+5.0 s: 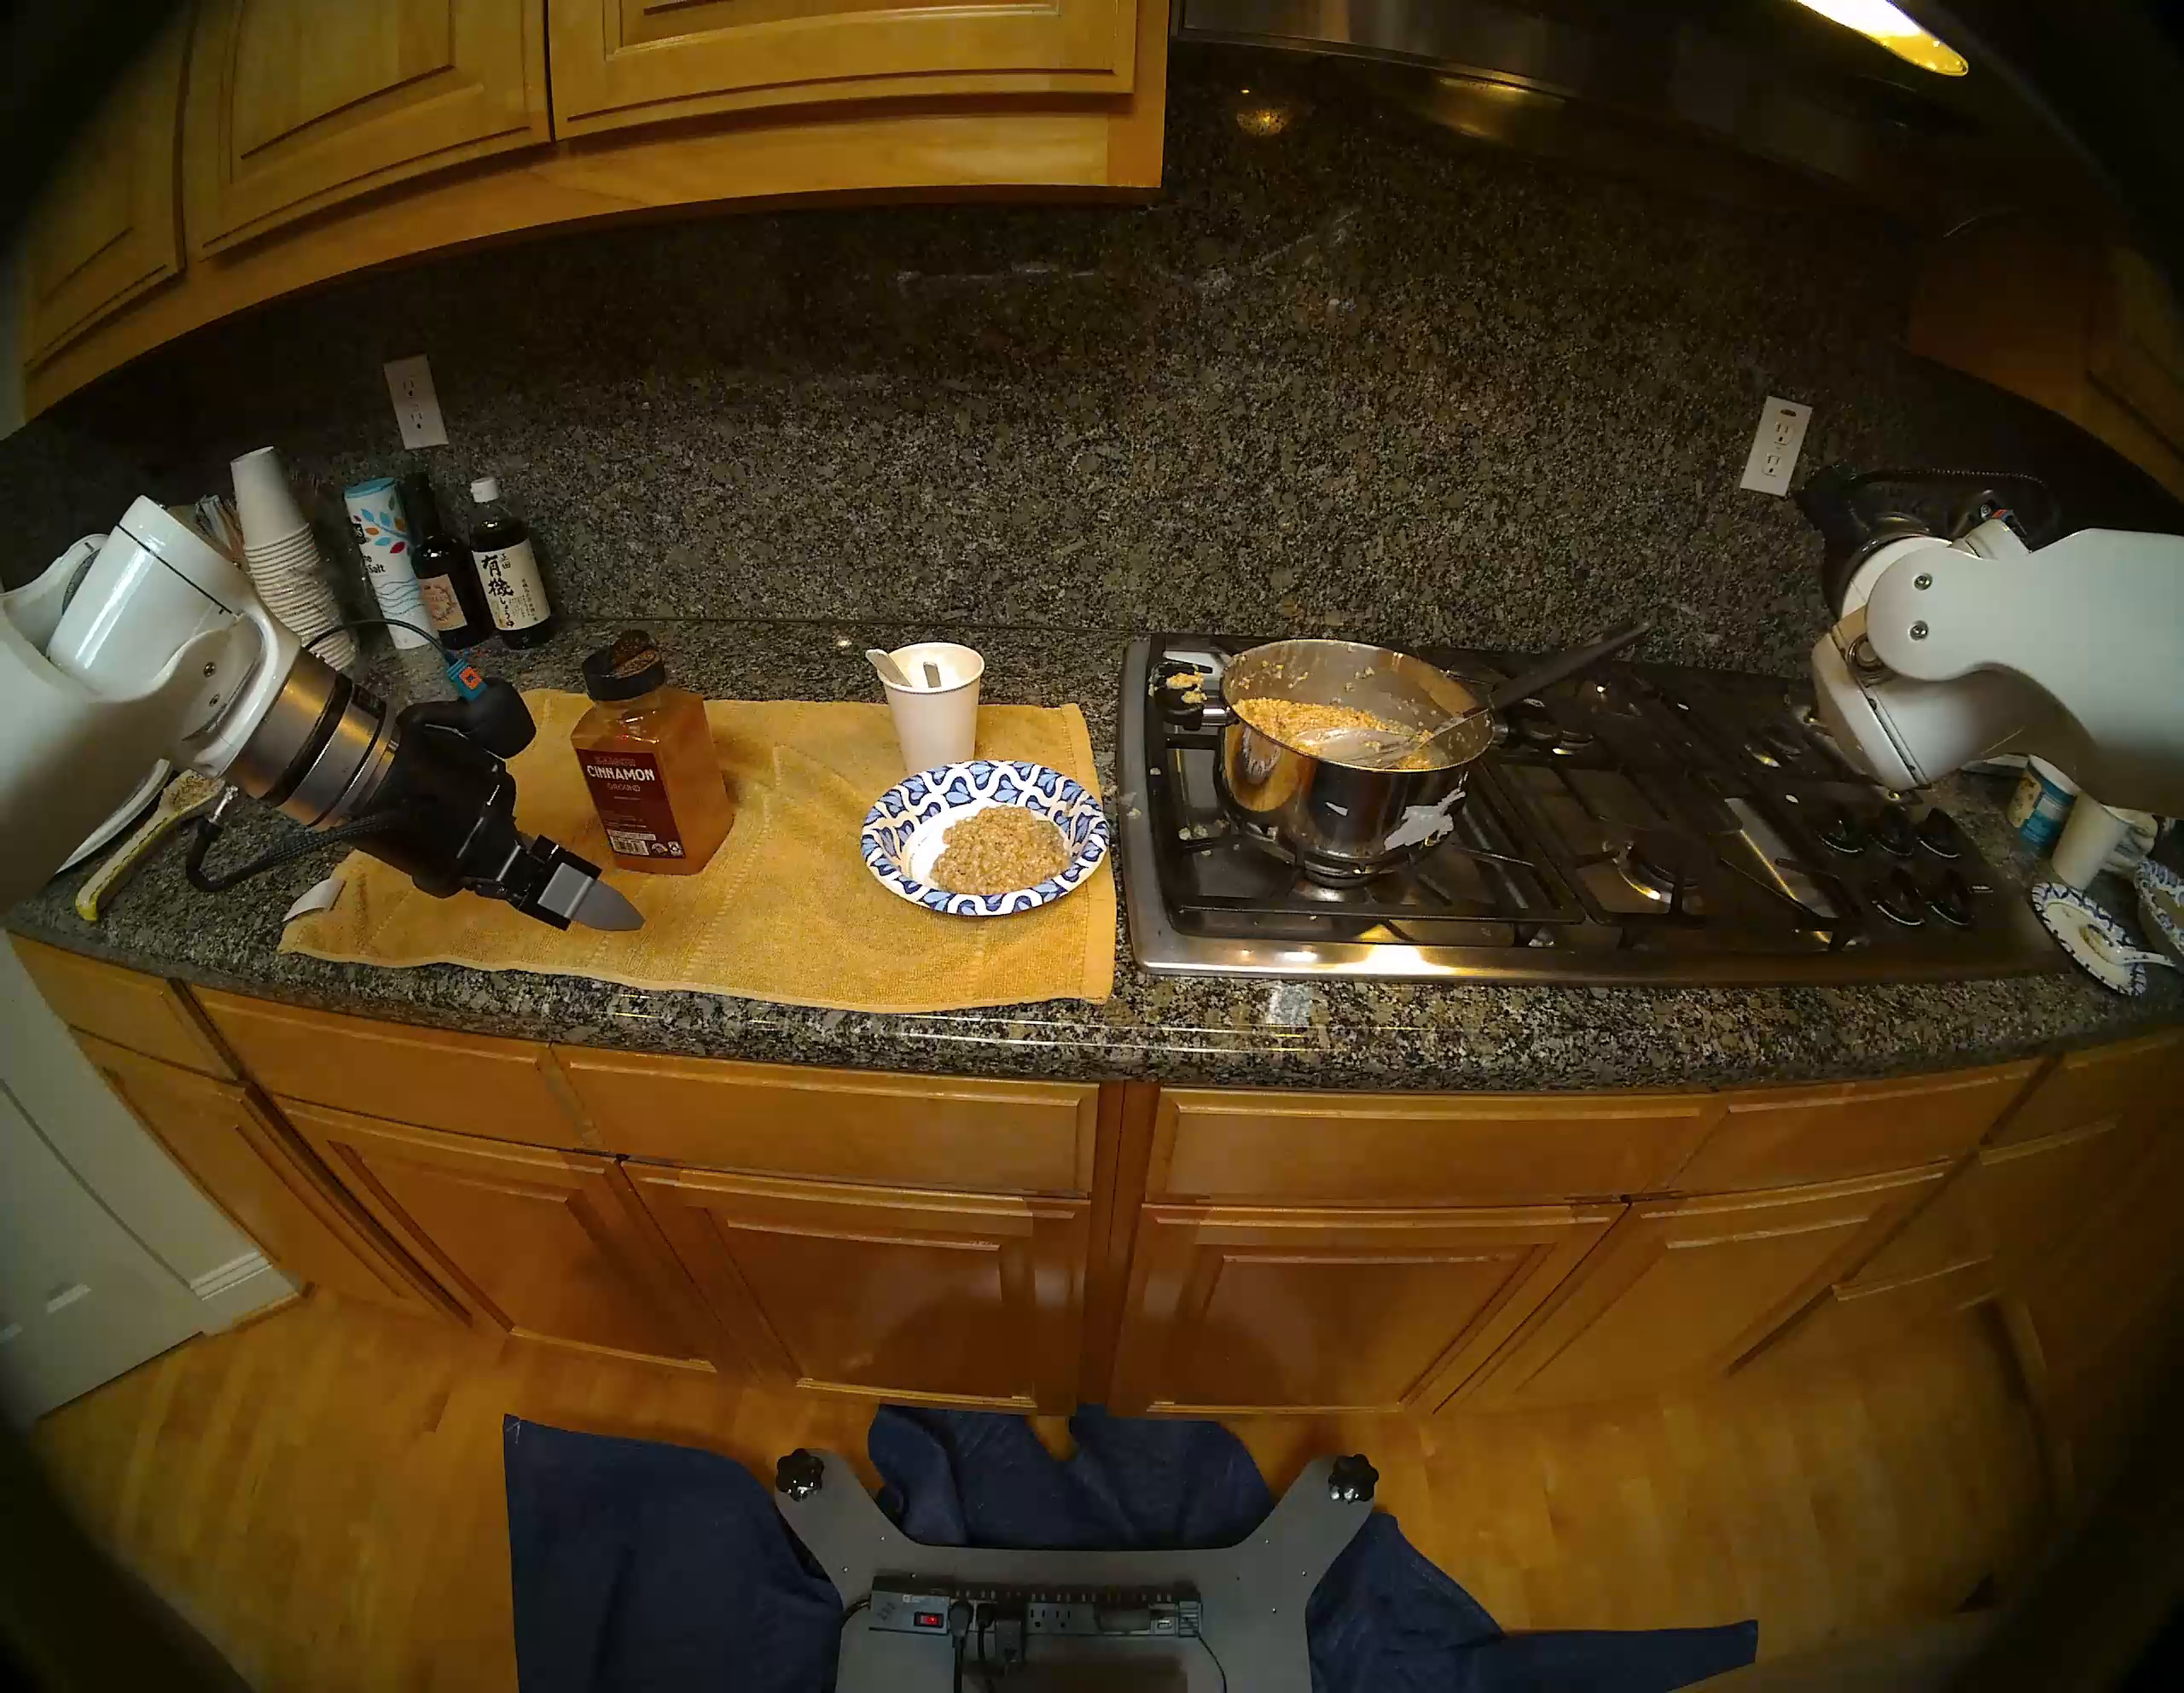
left gripper: (642, 925)/(628, 908) (567, 935)/(556, 918) (573, 945)/(562, 927) (579, 954)/(569, 937) (603, 947)/(593, 927) (624, 929)/(614, 909) (630, 925)/(620, 905) (633, 905)/(622, 883) (636, 873)/(624, 847) (640, 852)/(624, 819) (636, 852)/(616, 796)

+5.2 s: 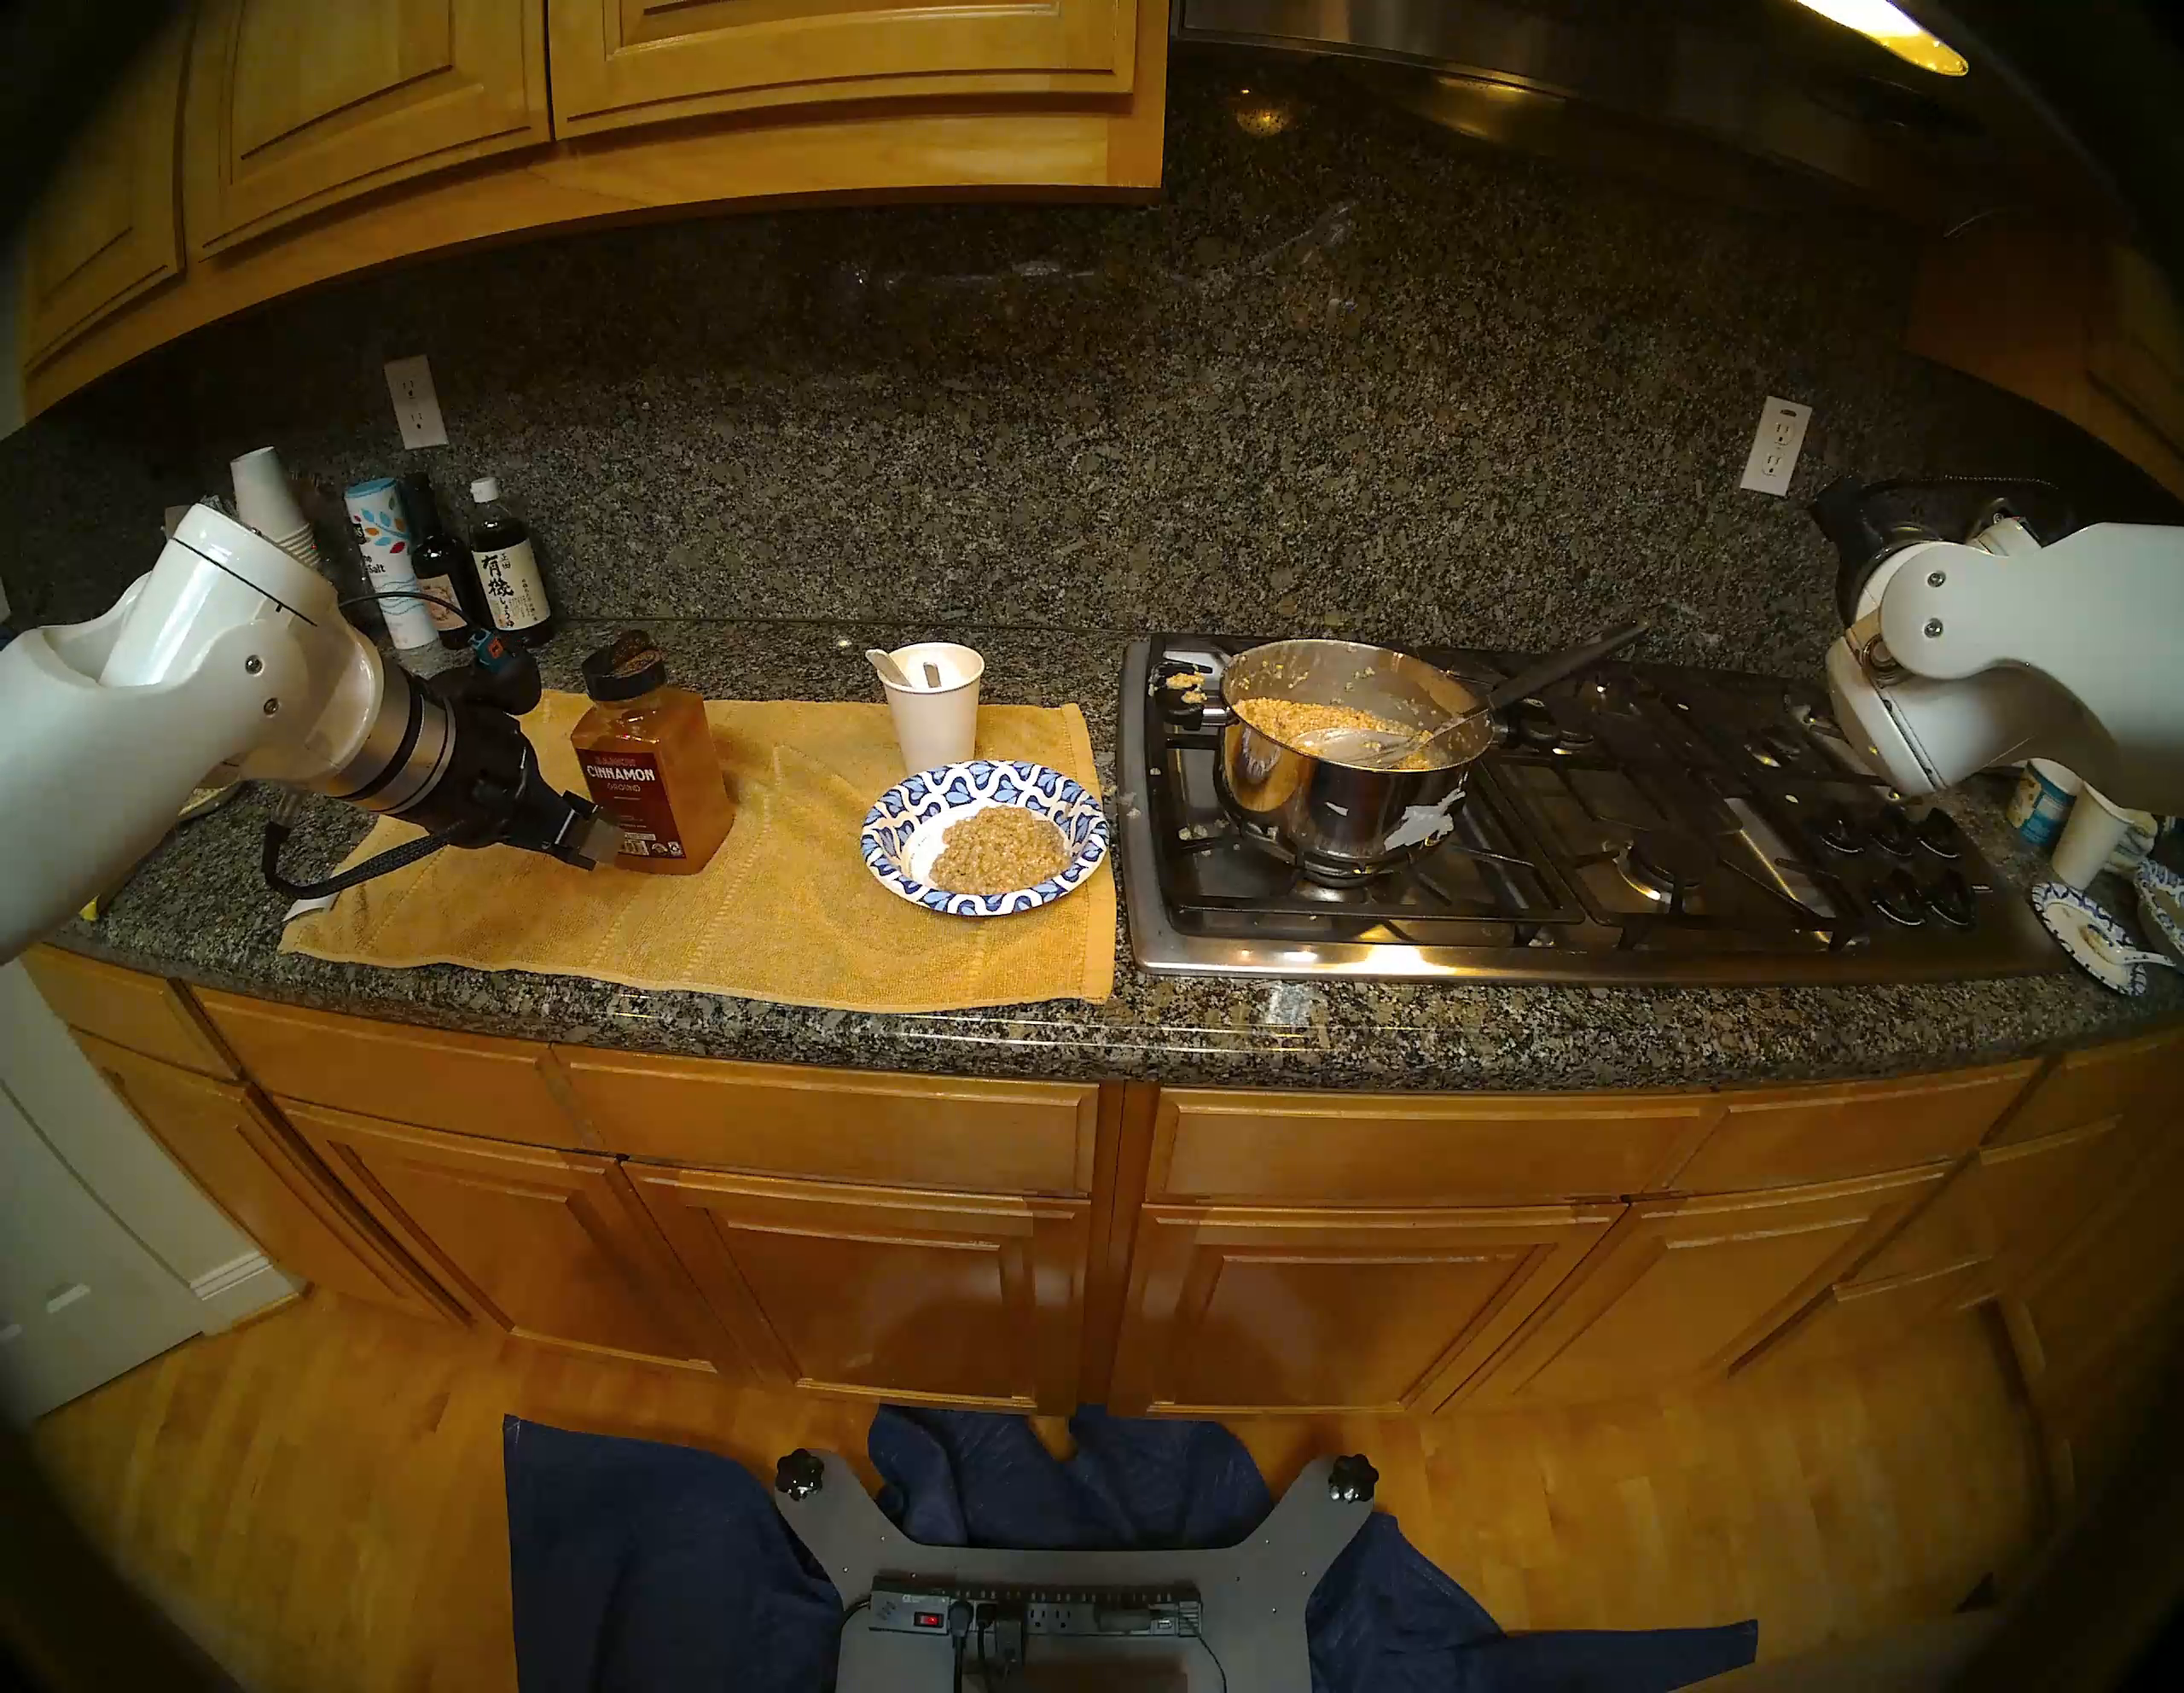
left gripper: (631, 853)/(611, 785) (631, 843)/(611, 771) (635, 830)/(611, 758) (640, 818)/(611, 746) (648, 811)/(613, 741) (649, 812)/(603, 746) (626, 844)/(557, 787) (636, 843)/(551, 795) (647, 830)/(546, 793) (655, 819)/(539, 795) (626, 835)/(505, 815)

